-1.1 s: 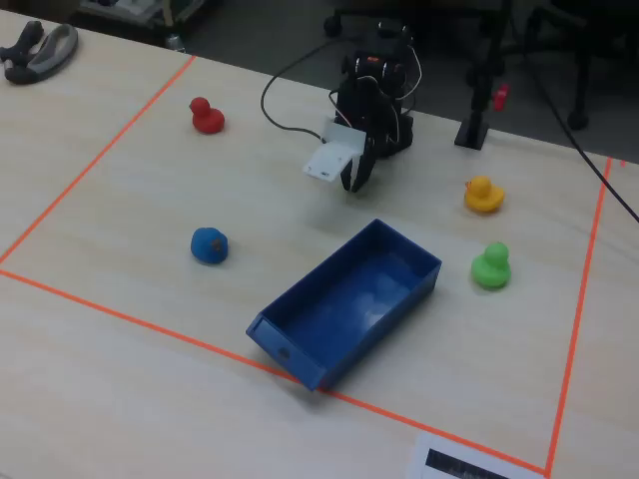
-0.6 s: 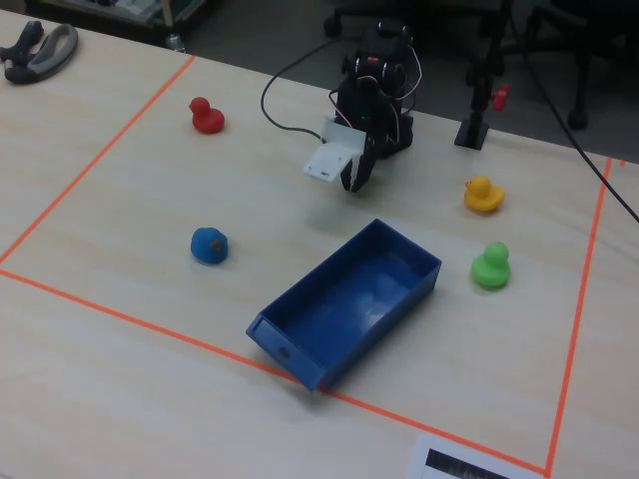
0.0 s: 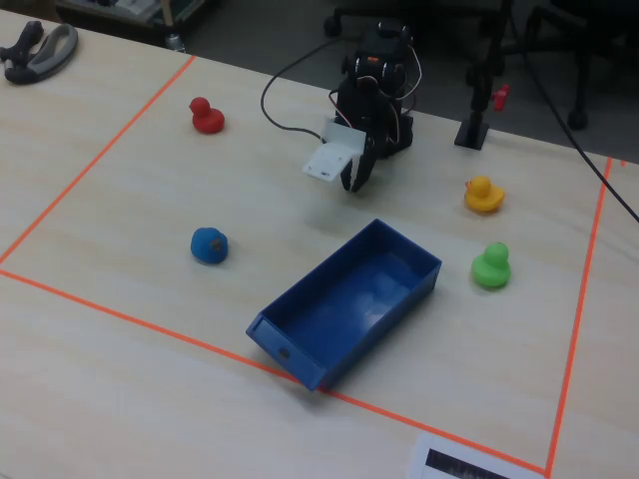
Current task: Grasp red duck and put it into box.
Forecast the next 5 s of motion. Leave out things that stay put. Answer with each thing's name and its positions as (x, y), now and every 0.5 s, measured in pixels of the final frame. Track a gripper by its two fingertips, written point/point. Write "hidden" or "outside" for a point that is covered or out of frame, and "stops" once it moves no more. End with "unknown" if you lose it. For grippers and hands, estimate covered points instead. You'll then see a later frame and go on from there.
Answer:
gripper: (350, 191)/(350, 191) (350, 191)/(350, 191) (350, 192)/(351, 192) (332, 190)/(339, 193) (236, 100)/(245, 113) (151, 32)/(145, 52) (138, 35)/(122, 57) (158, 30)/(142, 53) (179, 62)/(167, 88) (193, 83)/(184, 110) (199, 96)/(193, 123)

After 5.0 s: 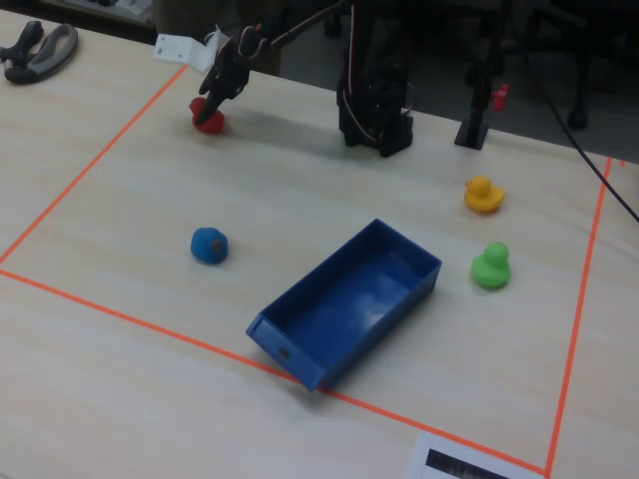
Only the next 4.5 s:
red rubber duck: (207, 117) (205, 116) (203, 116) (241, 129) (304, 159) (364, 219) (375, 270) (375, 282) stops
gripper: (199, 96)/(193, 123) (207, 111)/(202, 138) (203, 117)/(201, 125) (182, 114)/(180, 117) (331, 175)/(334, 177) (368, 241)/(373, 243) (365, 221)/(395, 233) (337, 186)/(337, 186) (338, 196)/(338, 196) (342, 189)/(342, 189)

